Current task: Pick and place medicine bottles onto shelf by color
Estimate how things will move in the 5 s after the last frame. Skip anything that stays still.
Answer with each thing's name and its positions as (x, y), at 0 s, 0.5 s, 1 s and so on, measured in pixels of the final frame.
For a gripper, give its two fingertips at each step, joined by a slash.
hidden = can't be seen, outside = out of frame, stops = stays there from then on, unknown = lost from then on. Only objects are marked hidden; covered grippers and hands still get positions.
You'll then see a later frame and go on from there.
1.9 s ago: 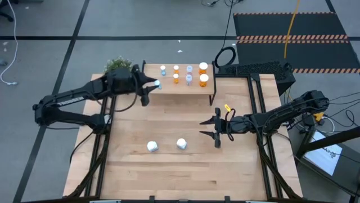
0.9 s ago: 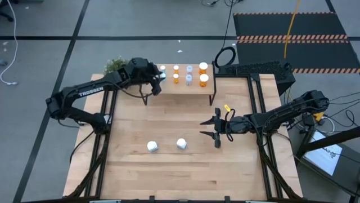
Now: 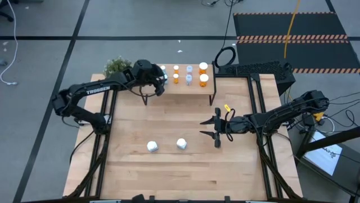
robot's left gripper: (164, 76)/(167, 80) (163, 74)/(165, 78) (162, 74)/(165, 78) (162, 74)/(165, 78) (161, 73)/(165, 79) (160, 70)/(164, 77) (157, 74)/(161, 81) (156, 90)/(158, 98) (158, 110)/(159, 119) (162, 125)/(162, 134) (169, 135)/(169, 143)

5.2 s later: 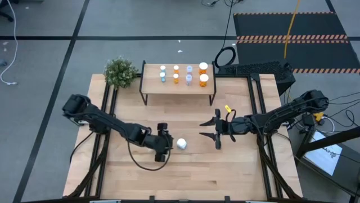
white medicine bottle: (182, 144) (182, 144) (182, 144) (182, 145) (183, 144) (183, 141) (180, 136) (179, 134) (172, 124) (166, 112) (161, 104)
robot's left gripper: (173, 138)/(173, 147) (179, 134)/(178, 148) (182, 137)/(180, 149) (183, 141)/(181, 149) (183, 140)/(182, 147) (183, 139)/(182, 146) (179, 131)/(180, 138) (179, 130)/(179, 137) (173, 121)/(175, 128) (164, 107)/(166, 114) (161, 98)/(162, 105)

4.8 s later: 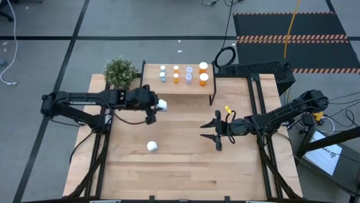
white medicine bottle: (161, 105) (161, 103) (161, 102) (157, 93) (151, 80) (147, 70) (148, 65) (150, 66) stops
robot's left gripper: (161, 101)/(163, 108) (161, 97)/(162, 104) (160, 98)/(162, 105) (157, 90)/(158, 97) (150, 77)/(152, 84) (144, 66)/(146, 73) (146, 59)/(148, 66) (149, 62)/(150, 69) (150, 61)/(151, 68) (149, 63)/(149, 70) (151, 65)/(151, 71)

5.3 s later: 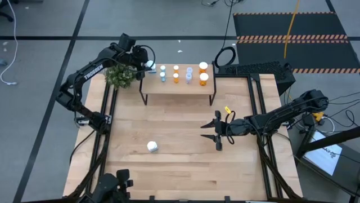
robot's left gripper: (150, 64)/(151, 70) (150, 62)/(151, 70) (152, 62)/(153, 70) (152, 63)/(153, 71) (151, 61)/(152, 69) (149, 61)/(151, 70) (150, 92)/(151, 101) (152, 114)/(153, 124) (151, 126)/(152, 135) (149, 137)/(150, 146) (149, 139)/(151, 148)

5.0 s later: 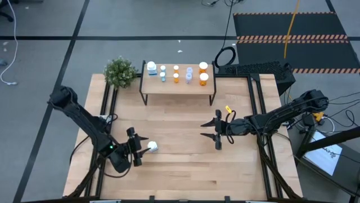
white medicine bottle: (152, 147) (152, 147) (152, 147) (153, 147) (153, 147) (152, 147) (152, 140) (152, 133) (152, 124) (151, 112) (151, 101)
robot's left gripper: (149, 139)/(151, 148) (148, 137)/(153, 151) (151, 141)/(155, 152) (152, 142)/(155, 149) (153, 143)/(156, 150) (153, 144)/(155, 151) (154, 141)/(154, 149) (153, 132)/(151, 140) (152, 119)/(151, 127) (149, 106)/(149, 114) (148, 93)/(148, 101)

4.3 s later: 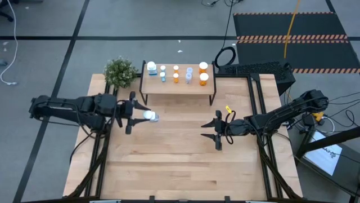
white medicine bottle: (151, 116) (151, 105) (151, 94) (151, 85) (152, 78) (152, 78) (153, 79) stops
robot's left gripper: (151, 111)/(151, 120) (148, 97)/(147, 106) (151, 89)/(150, 97) (152, 79)/(151, 87) (153, 73)/(152, 80) (153, 72)/(152, 79) (154, 73)/(153, 80) (153, 73)/(152, 81) (156, 71)/(156, 78) (156, 70)/(159, 81) (154, 74)/(157, 81)

